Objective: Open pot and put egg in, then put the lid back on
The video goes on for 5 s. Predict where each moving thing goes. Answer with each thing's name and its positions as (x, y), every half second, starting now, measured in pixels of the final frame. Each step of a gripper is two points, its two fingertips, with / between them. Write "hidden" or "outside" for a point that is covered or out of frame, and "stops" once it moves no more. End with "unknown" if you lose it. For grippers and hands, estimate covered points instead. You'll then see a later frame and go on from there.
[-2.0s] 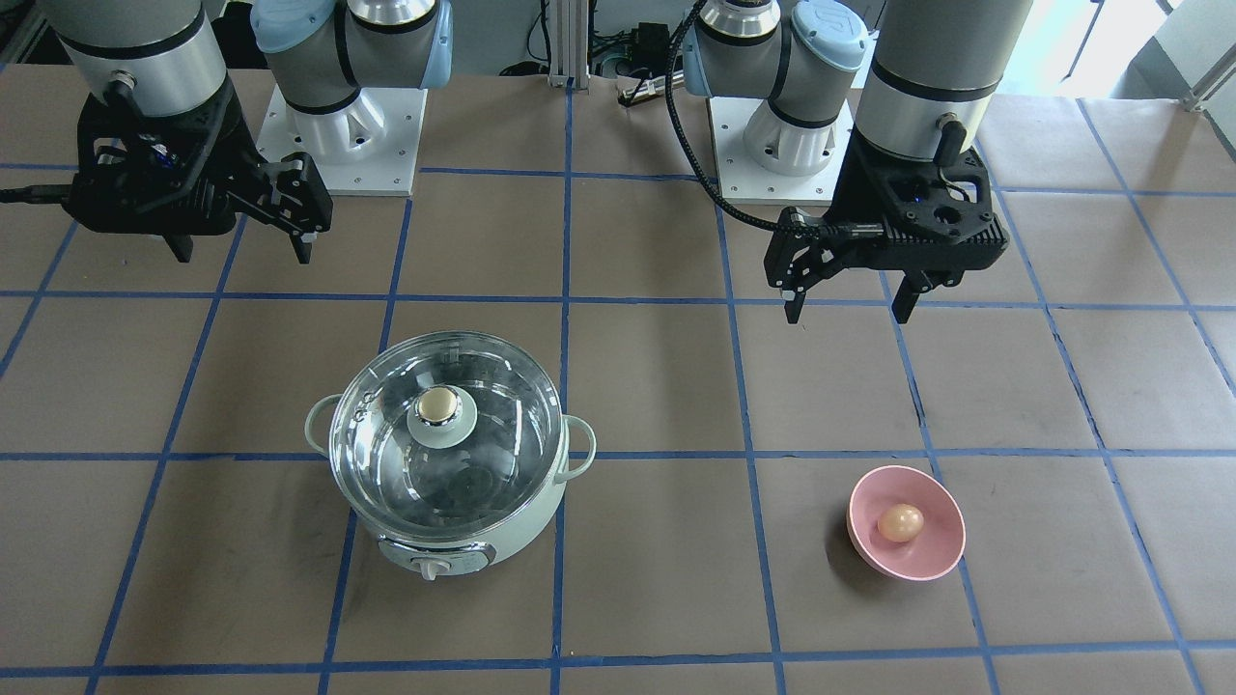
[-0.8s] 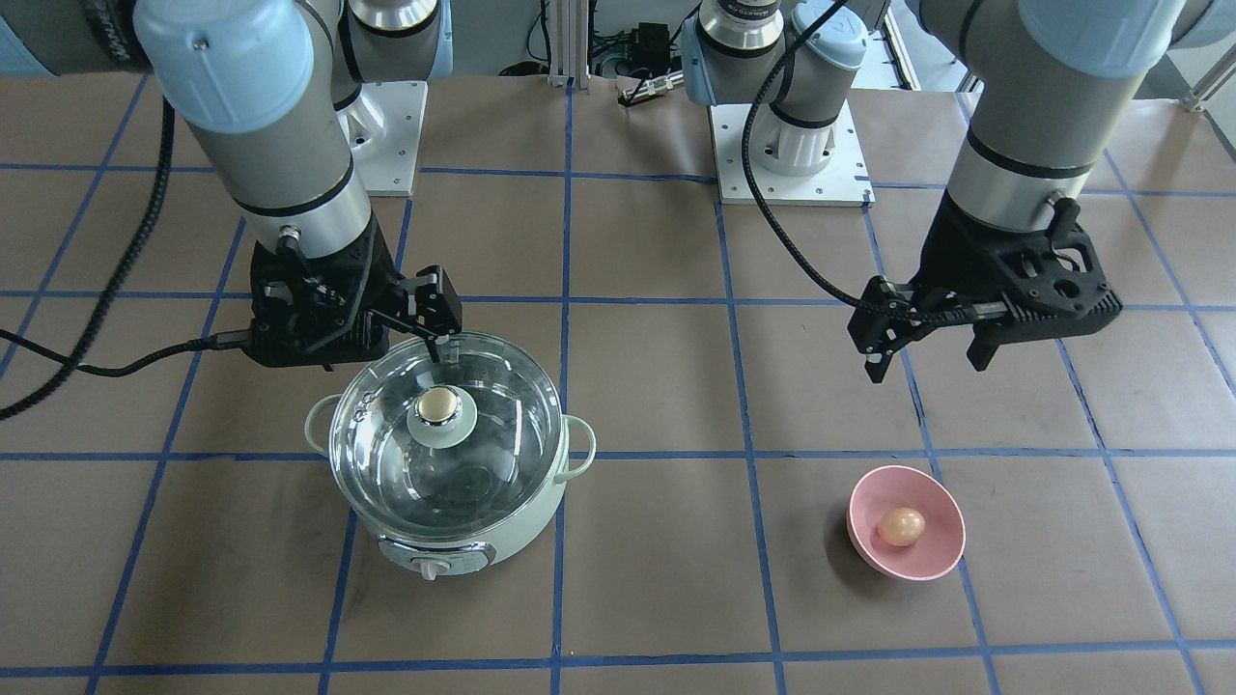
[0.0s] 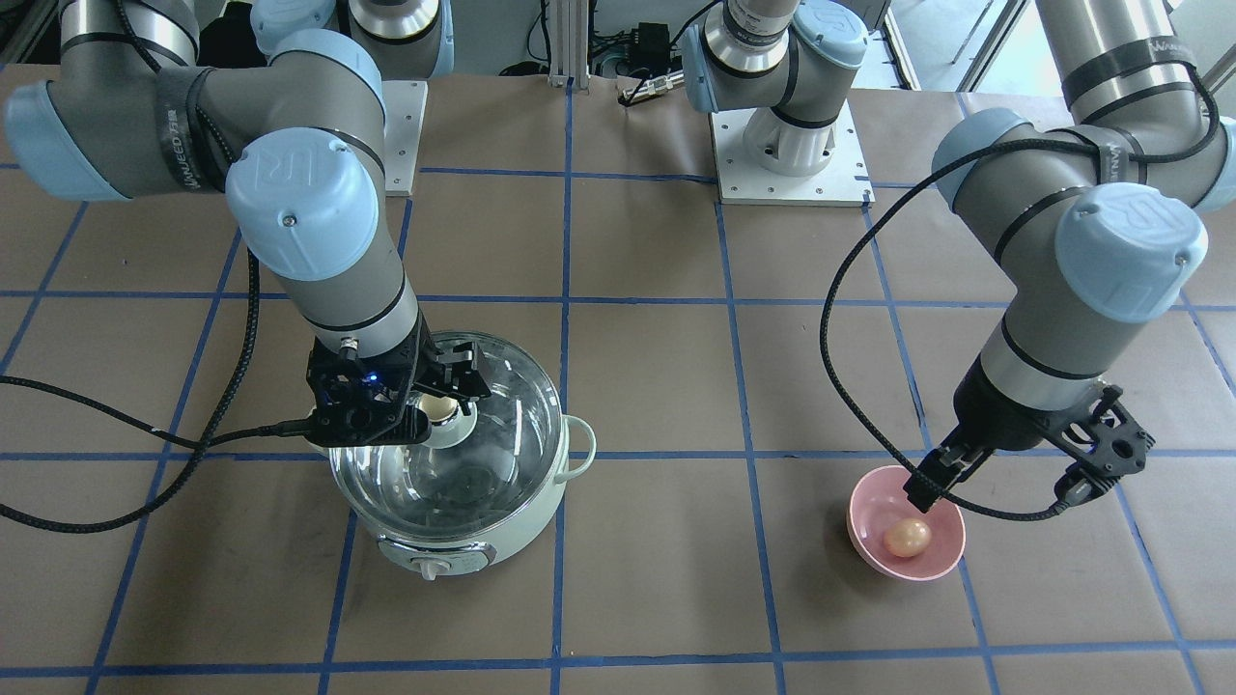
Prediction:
glass pot lid with knob: (446, 430) (446, 430) (446, 430) (446, 430) (447, 430) (440, 412) (406, 383) (313, 371) (225, 363) (142, 358) (125, 359)
brown egg: (906, 537) (904, 535) (903, 535) (902, 535) (902, 535) hidden (892, 521) (890, 520) (887, 505) (883, 476) (760, 453)
robot's left gripper: (975, 455)/(920, 503) (954, 465)/(909, 517) (940, 467)/(917, 532) (918, 472)/(909, 542) (906, 481)/(898, 550) (899, 483)/(889, 551) (896, 493)/(887, 549) (890, 510)/(885, 544) (913, 500)/(907, 534) (914, 464)/(894, 494) (762, 434)/(724, 453)
robot's right gripper: (464, 409)/(376, 412) (468, 417)/(382, 420) (476, 417)/(393, 421) (473, 421)/(397, 424) (466, 420)/(414, 423) (466, 408)/(421, 411) (430, 358)/(379, 362) (335, 340)/(280, 347) (213, 340)/(155, 347) (138, 330)/(79, 337) (137, 334)/(79, 341)

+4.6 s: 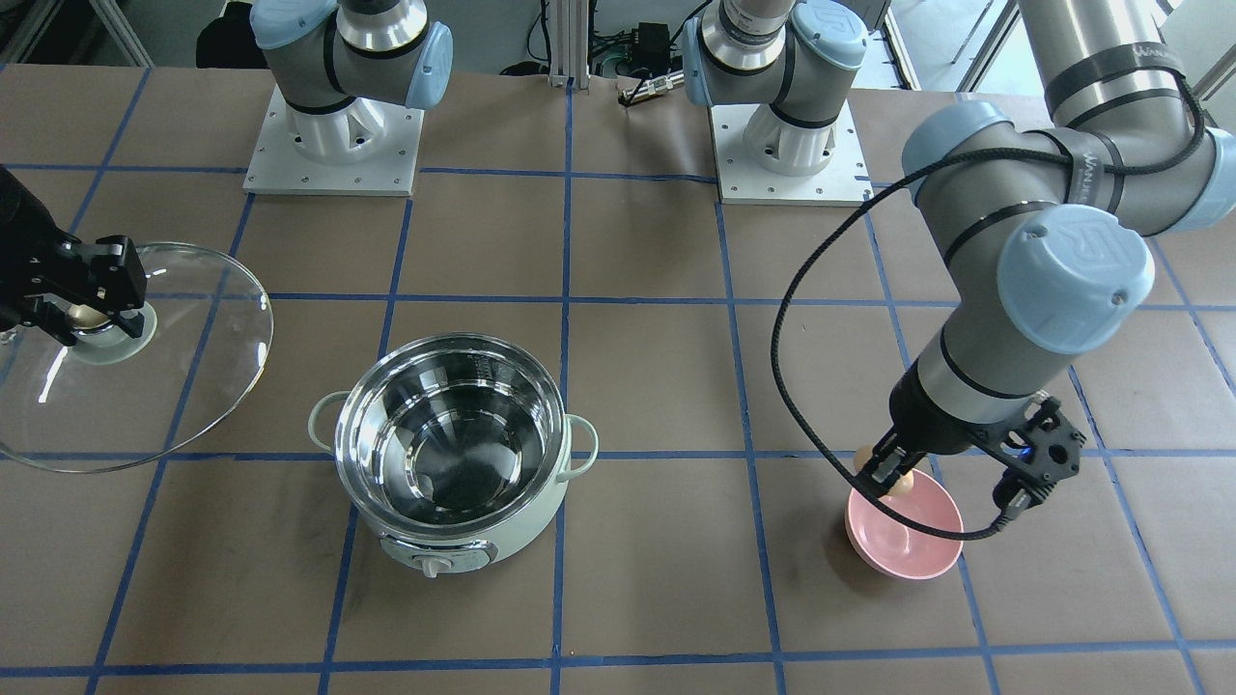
glass pot lid with knob: (122, 357) (126, 359) (131, 362) (134, 366) (137, 373) (137, 376) (158, 377) (241, 379) (324, 381) (396, 387) (435, 404)
brown egg: (883, 469) (720, 448) (557, 427) (469, 427) (457, 447) (454, 449) (450, 444) (434, 436) (418, 429) (406, 423) (406, 424)
robot's left gripper: (889, 458)/(865, 487) (708, 423)/(666, 438) (536, 417)/(492, 418) (478, 415)/(438, 411) (464, 428)/(426, 424) (465, 430)/(427, 426) (481, 419)/(414, 414) (524, 366)/(434, 357) (806, 356)/(711, 366) (931, 279)/(838, 297) (924, 282)/(830, 299)
robot's right gripper: (135, 329)/(76, 336) (137, 335)/(79, 342) (141, 336)/(84, 343) (142, 339)/(85, 346) (146, 348)/(89, 355) (145, 352)/(89, 359) (147, 352)/(91, 359) (151, 352)/(94, 359) (265, 355)/(210, 360) (435, 366)/(385, 369) (475, 390)/(428, 394)

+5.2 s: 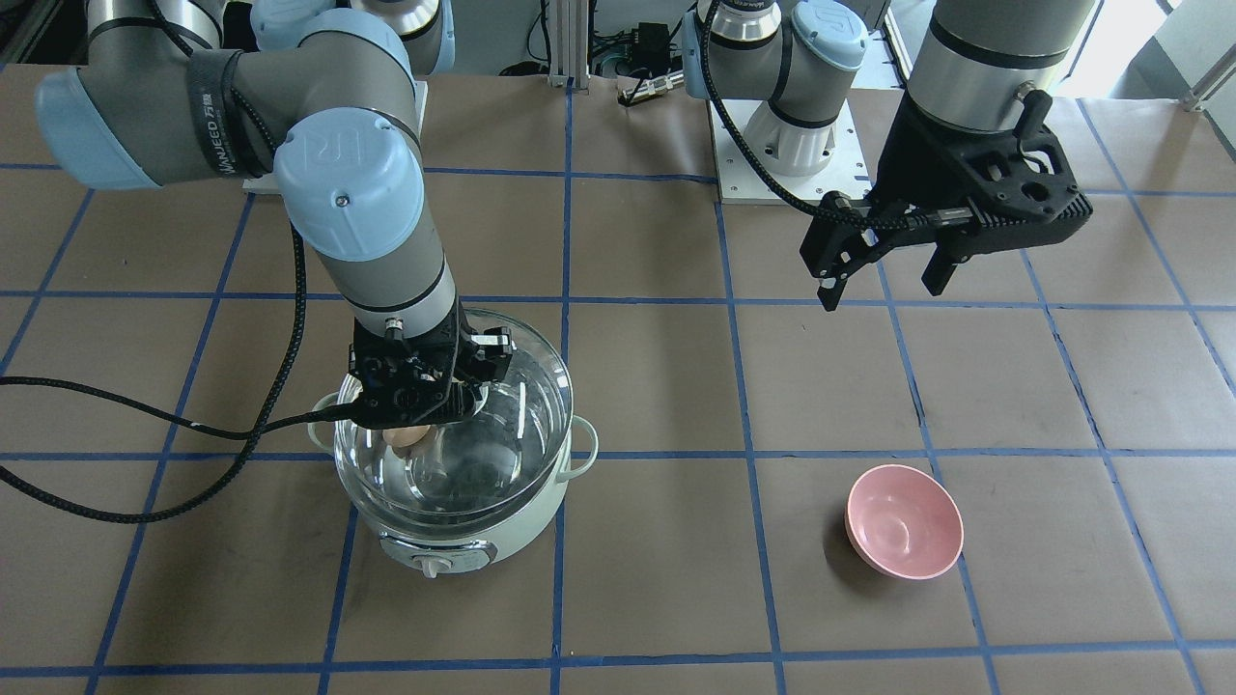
robot's right gripper: (475, 394)/(429, 399) (458, 406)/(412, 411) (468, 408)/(423, 413) (466, 410)/(421, 415) (467, 416)/(422, 421) (467, 420)/(422, 426) (466, 419)/(421, 424) (468, 416)/(424, 422) (465, 416)/(419, 422) (477, 391)/(389, 401) (420, 320)/(319, 324)

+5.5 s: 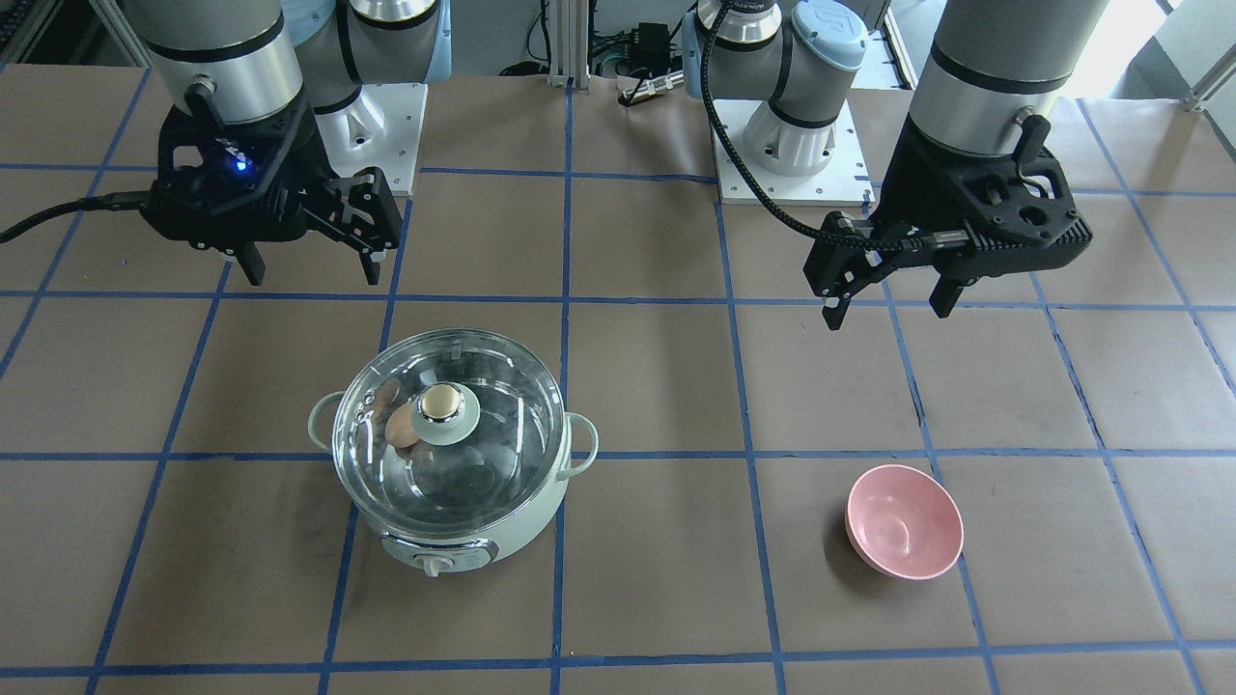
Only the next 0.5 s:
robot's right gripper: (372, 284)/(266, 283) (337, 284)/(232, 283)

